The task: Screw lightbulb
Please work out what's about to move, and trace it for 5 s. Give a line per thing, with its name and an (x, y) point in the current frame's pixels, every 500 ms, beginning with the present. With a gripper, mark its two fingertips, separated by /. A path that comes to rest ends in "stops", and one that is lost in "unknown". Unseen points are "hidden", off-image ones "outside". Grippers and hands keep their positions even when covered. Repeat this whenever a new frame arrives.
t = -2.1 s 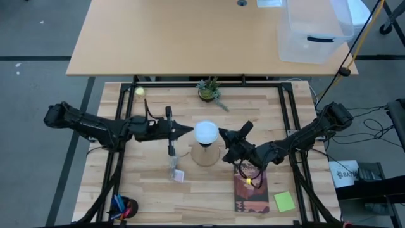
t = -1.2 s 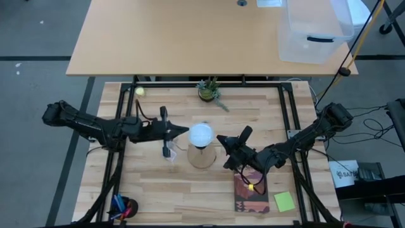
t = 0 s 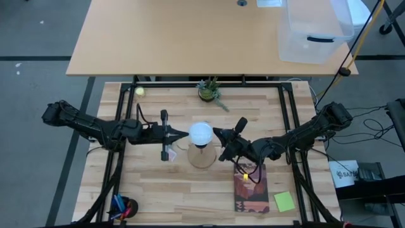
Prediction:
bundled clear power cord with tag: (169, 148) (171, 145) (173, 140) (175, 136) (176, 135) (177, 134) (181, 132) (187, 125) (190, 124) (196, 123) (203, 121)
robot's left gripper: (189, 133)/(189, 133) (189, 127)/(189, 127) (187, 127)/(187, 127) (186, 138)/(186, 138) (189, 140)/(189, 140) (190, 138)/(190, 138) (189, 131)/(189, 131) (187, 128)/(187, 128) (188, 142)/(188, 142) (191, 133)/(191, 133) (189, 127)/(189, 127)
robot's right gripper: (213, 129)/(213, 129) (212, 135)/(212, 135) (214, 141)/(214, 141) (213, 131)/(213, 131) (212, 126)/(212, 126) (213, 129)/(213, 129) (214, 135)/(214, 135) (215, 138)/(215, 138) (215, 126)/(215, 126) (215, 128)/(215, 128) (214, 136)/(214, 136)

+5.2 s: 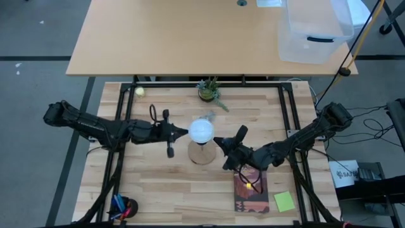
bundled clear power cord with tag: (205, 121) (205, 121) (206, 120) (213, 125) (222, 131) (226, 135) (230, 140) (232, 144) (234, 148) (235, 151) (235, 151)
robot's left gripper: (190, 131)/(190, 131) (188, 142)/(188, 142) (189, 132)/(189, 132) (189, 127)/(189, 127) (188, 125)/(188, 125) (189, 139)/(189, 139) (191, 136)/(191, 136) (191, 126)/(191, 126) (190, 119)/(190, 119) (183, 122)/(183, 122) (177, 127)/(177, 127)
robot's right gripper: (214, 138)/(214, 138) (212, 129)/(212, 129) (213, 125)/(213, 125) (213, 133)/(213, 133) (213, 138)/(213, 138) (213, 132)/(213, 131) (211, 130)/(213, 125) (210, 134)/(211, 129) (209, 142)/(211, 137) (212, 142)/(212, 140) (216, 135)/(216, 135)

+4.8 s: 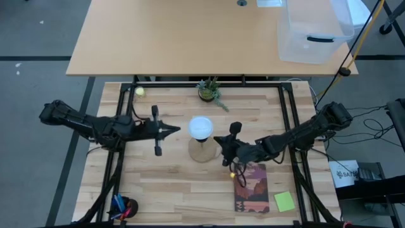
robot's left gripper: (180, 128)/(180, 128) (167, 129)/(167, 129) (176, 132)/(176, 132) (189, 127)/(191, 135) (200, 134)/(200, 144) (205, 137)/(205, 144) stops
robot's right gripper: (214, 137)/(214, 137) (219, 131)/(219, 131) (233, 119)/(233, 119) (234, 118)/(234, 118) (234, 119)/(234, 119) (232, 122)/(232, 122) (226, 131)/(227, 127) (217, 134)/(220, 123) (204, 132)/(209, 122) (197, 130)/(202, 121) (195, 131)/(198, 123)

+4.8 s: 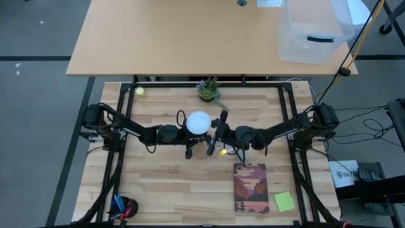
white globe lightbulb: (199, 123) (197, 127) (199, 132) (199, 131) (199, 129) (199, 127) (199, 125) (199, 123) (198, 124) (198, 125) (199, 128)
robot's left gripper: (205, 138)/(205, 140) (205, 142)/(205, 143) (204, 147)/(204, 149) (204, 146)/(204, 148) (204, 144)/(204, 146) (204, 141)/(204, 143) (204, 138)/(204, 140) (204, 138)/(204, 139) (204, 138)/(204, 140) (204, 141)/(204, 143) (204, 145)/(204, 147)
robot's right gripper: (196, 130)/(199, 122) (196, 134)/(197, 126) (199, 139)/(198, 131) (201, 142)/(200, 130) (206, 137)/(209, 125) (203, 139)/(209, 129) (201, 136)/(208, 126) (194, 130)/(201, 120) (192, 128)/(196, 121) (190, 133)/(192, 125) (193, 135)/(192, 129)

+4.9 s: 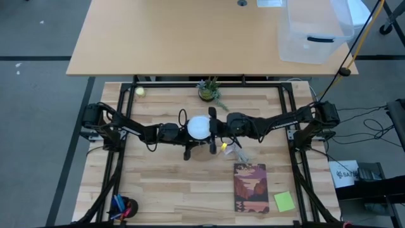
robot's right gripper: (192, 135)/(193, 128) (196, 142)/(193, 135) (197, 145)/(193, 134) (199, 145)/(196, 132) (207, 137)/(206, 124) (214, 139)/(215, 127) (205, 137)/(209, 125) (195, 132)/(201, 120) (194, 131)/(199, 121) (196, 134)/(199, 125) (198, 142)/(196, 132)

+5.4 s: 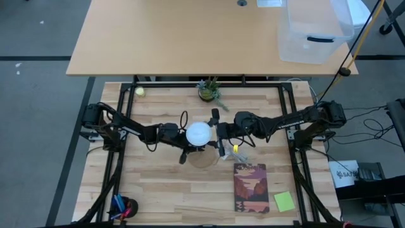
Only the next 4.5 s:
white globe lightbulb: (199, 134) (199, 134) (199, 134) (200, 134) (201, 127) (200, 122) (201, 122) (200, 121) (198, 124) (199, 131)
round wooden lamp base with socket: (201, 153) (201, 154) (201, 154) (201, 154) (202, 148) (202, 145) (202, 144) (202, 144) (202, 146) (201, 151)
robot's left gripper: (203, 152)/(203, 154) (203, 152)/(203, 154) (203, 151)/(203, 153) (204, 150)/(204, 152) (205, 143)/(205, 144) (205, 138)/(205, 140) (205, 138)/(205, 140) (205, 138)/(205, 140) (205, 139)/(205, 141) (204, 149)/(204, 151)
robot's right gripper: (198, 142)/(196, 130) (201, 142)/(200, 128) (207, 138)/(207, 124) (218, 136)/(219, 123) (214, 140)/(216, 128) (210, 136)/(215, 124) (201, 133)/(206, 121) (194, 127)/(200, 116) (194, 128)/(198, 119) (192, 138)/(194, 128)

